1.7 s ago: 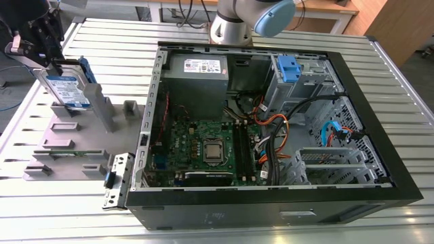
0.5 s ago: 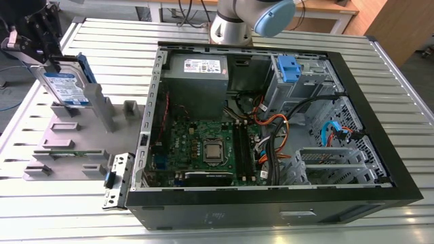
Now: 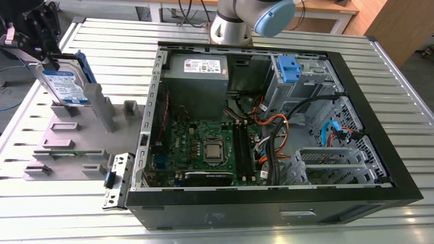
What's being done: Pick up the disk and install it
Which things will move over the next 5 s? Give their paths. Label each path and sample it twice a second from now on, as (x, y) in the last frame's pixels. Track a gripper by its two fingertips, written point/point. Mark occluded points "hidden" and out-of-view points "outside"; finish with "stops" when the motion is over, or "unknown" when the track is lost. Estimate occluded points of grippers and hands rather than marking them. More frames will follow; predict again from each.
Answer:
gripper: (59, 61)/(54, 69) (59, 60)/(54, 69) (59, 60)/(53, 69) (58, 60)/(53, 68) (58, 59)/(53, 67) (58, 59)/(53, 67) (57, 58)/(52, 67) (57, 57)/(52, 66) (56, 56)/(51, 64) (55, 54)/(50, 63) (54, 53)/(49, 61)

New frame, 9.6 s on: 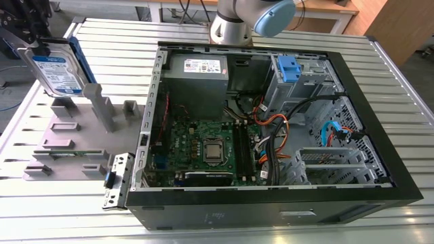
hard disk in blue caddy: (60, 68) (59, 68) (59, 67) (58, 67) (58, 66) (57, 64) (56, 63) (56, 62) stops
gripper: (50, 46)/(44, 55) (50, 45)/(44, 54) (49, 45)/(43, 53) (49, 44)/(43, 52) (48, 43)/(42, 51) (48, 42)/(42, 50) (47, 41)/(41, 49) (45, 38)/(39, 47) stops

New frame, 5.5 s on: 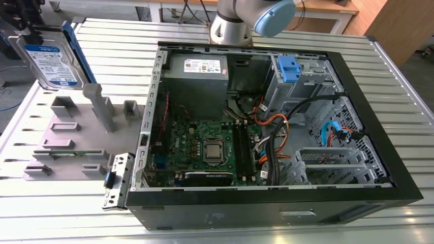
hard disk in blue caddy: (54, 58) (53, 57) (52, 56) (51, 54) (50, 53) (49, 52) (48, 50) (47, 48) (46, 46) (44, 43) (43, 40)
gripper: (44, 35)/(37, 44) (43, 35)/(37, 43) (42, 33)/(36, 41) (41, 31)/(34, 39) (39, 28)/(33, 37) (38, 26)/(31, 35) (37, 25)/(30, 33) (35, 22)/(28, 30) (33, 18)/(26, 27) (32, 15)/(24, 24) (30, 12)/(22, 21)

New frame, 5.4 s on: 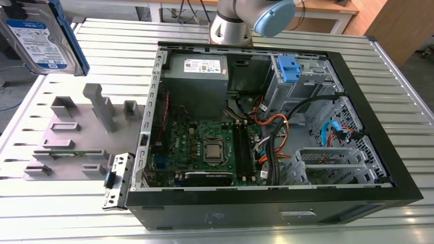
hard disk in blue caddy: (41, 38) (40, 35) (38, 33) (37, 30) (36, 28) (35, 28) (35, 27) (35, 26) (33, 23) (32, 19) (30, 17)
gripper: (28, 10)/(21, 18) (26, 7)/(19, 15) (24, 4)/(17, 12) (23, 1)/(15, 9) outside/(13, 6) outside/(12, 5) outside/(12, 5) outside/(12, 4) outside/(9, 0) outside outside

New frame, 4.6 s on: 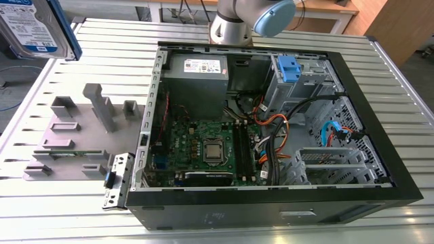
hard disk in blue caddy: (31, 18) (30, 16) (29, 14) (30, 14) (30, 13) (28, 11) (28, 10) (28, 9) (28, 8) (30, 7) (34, 7)

